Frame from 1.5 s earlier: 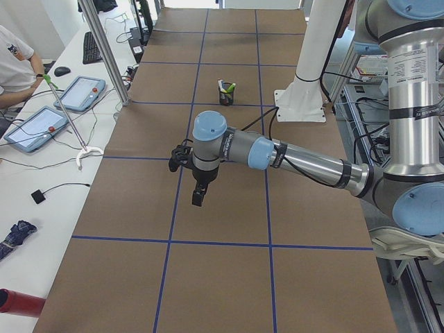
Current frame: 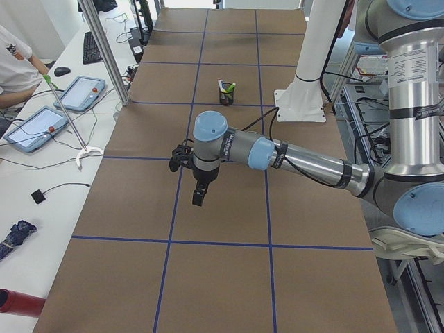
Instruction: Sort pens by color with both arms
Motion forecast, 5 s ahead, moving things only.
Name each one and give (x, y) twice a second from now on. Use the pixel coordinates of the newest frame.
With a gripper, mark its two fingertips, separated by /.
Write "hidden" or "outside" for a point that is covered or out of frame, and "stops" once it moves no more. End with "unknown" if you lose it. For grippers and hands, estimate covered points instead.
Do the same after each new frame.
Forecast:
robot's right gripper: (218, 10)/(215, 6) (219, 14)/(214, 11) (220, 26)/(215, 25) (223, 39)/(217, 39) (232, 60)/(224, 60) (232, 76)/(225, 75) (227, 80)/(220, 79) (225, 81)/(219, 80) (225, 82)/(220, 81) stops

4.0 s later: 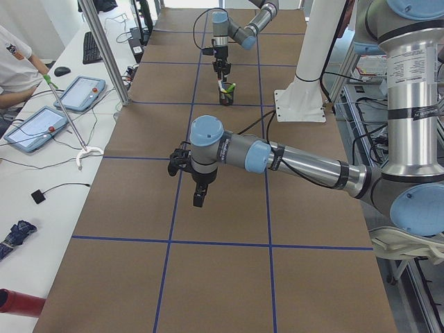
blue marker: (225, 93) (225, 93) (225, 93) (225, 93) (225, 93) (225, 93) (225, 93) (225, 92) (224, 90) (223, 89) (220, 76)
robot's right gripper: (225, 82)/(220, 81) (224, 83)/(222, 82) (224, 81)/(223, 81) (224, 79)/(224, 79) (224, 80)/(222, 80) (226, 81)/(217, 78) (227, 82)/(218, 80) (226, 84)/(219, 82) (224, 84)/(222, 83) (224, 80)/(222, 80) (225, 69)/(223, 68)

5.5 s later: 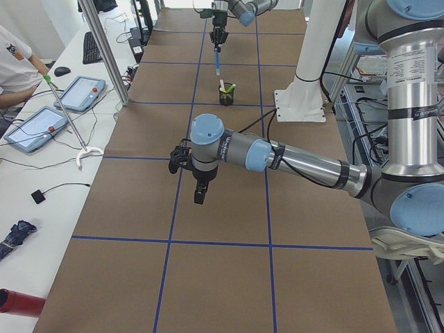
blue marker: (217, 61) (206, 64) (195, 66) (189, 69) (187, 73) (187, 75) (187, 79) (186, 87) (185, 93) stops
robot's left gripper: (200, 201)/(207, 179) (200, 201)/(206, 179) (199, 200)/(205, 179) (198, 200)/(205, 178) (197, 199)/(204, 177) (197, 198)/(203, 176) (195, 196)/(202, 175) (194, 194)/(201, 173) (191, 173)/(193, 153) (195, 141)/(195, 125) (214, 108)/(211, 97)
robot's right gripper: (218, 53)/(217, 53) (202, 47)/(201, 47) (194, 59)/(194, 57) (194, 65)/(194, 64) (192, 70)/(193, 69) (192, 73)/(193, 72) (192, 74)/(193, 71) (192, 72)/(193, 70) (194, 61)/(198, 57) (196, 46)/(200, 42) (202, 36)/(204, 31)

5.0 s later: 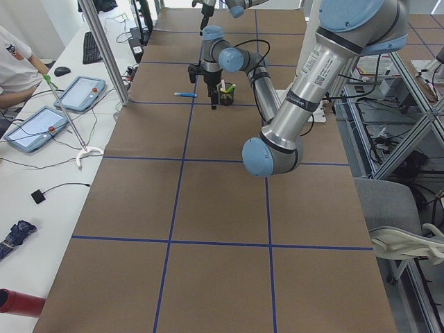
white marker with red cap: (225, 92) (225, 92) (225, 92) (225, 92) (225, 92) (225, 91) (225, 88) (216, 83) (207, 78) (193, 79) (172, 85)
robot's left gripper: (213, 110)/(210, 99) (217, 85)/(213, 77) (217, 77)/(214, 72) (222, 82)/(220, 77) (225, 83)/(224, 81) (225, 83)/(224, 82) (225, 80)/(225, 79) (225, 70)/(225, 69) (217, 67)/(217, 65) (198, 72)/(198, 69) (178, 82)/(178, 79)

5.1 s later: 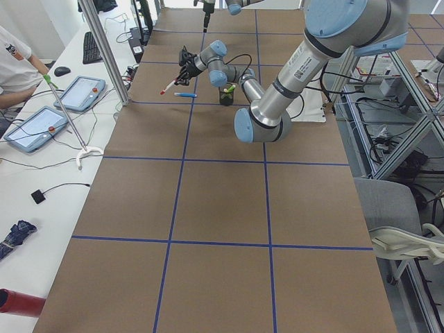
white marker with red cap: (169, 87) (169, 91) (170, 95) (179, 100) (179, 100) (179, 100) (179, 100) hidden hidden hidden hidden
robot's left gripper: (176, 84)/(176, 82) (175, 90)/(175, 88) (178, 92)/(178, 89) (180, 94)/(181, 86) (181, 89)/(183, 77) (181, 102)/(185, 90) (181, 129)/(186, 115) (177, 147)/(184, 133) stops
robot's right gripper: (205, 33)/(207, 27) (205, 32)/(206, 27) (205, 32)/(206, 27) (205, 32)/(206, 27) (200, 31)/(202, 27) (194, 40)/(199, 37) (206, 58)/(212, 54) (224, 76)/(228, 68) (231, 86)/(231, 77) (234, 90)/(233, 82) (233, 89)/(232, 84)

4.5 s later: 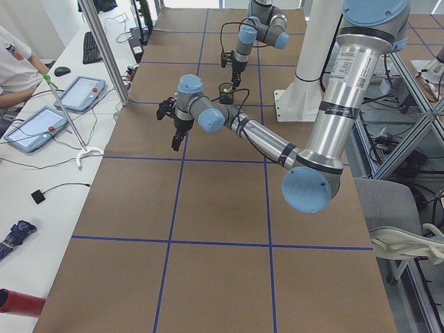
green marker: (228, 92) (228, 92) (228, 92) (222, 86) (212, 73) (200, 74) (187, 84) (176, 94) hidden hidden hidden
robot's right gripper: (234, 90)/(233, 82) (233, 89)/(232, 84) (233, 89)/(233, 86) (231, 83)/(231, 81) (222, 67)/(221, 64) (205, 71)/(205, 69) (181, 88)/(181, 85) (178, 95)/(178, 93) (177, 99)/(177, 97) stops

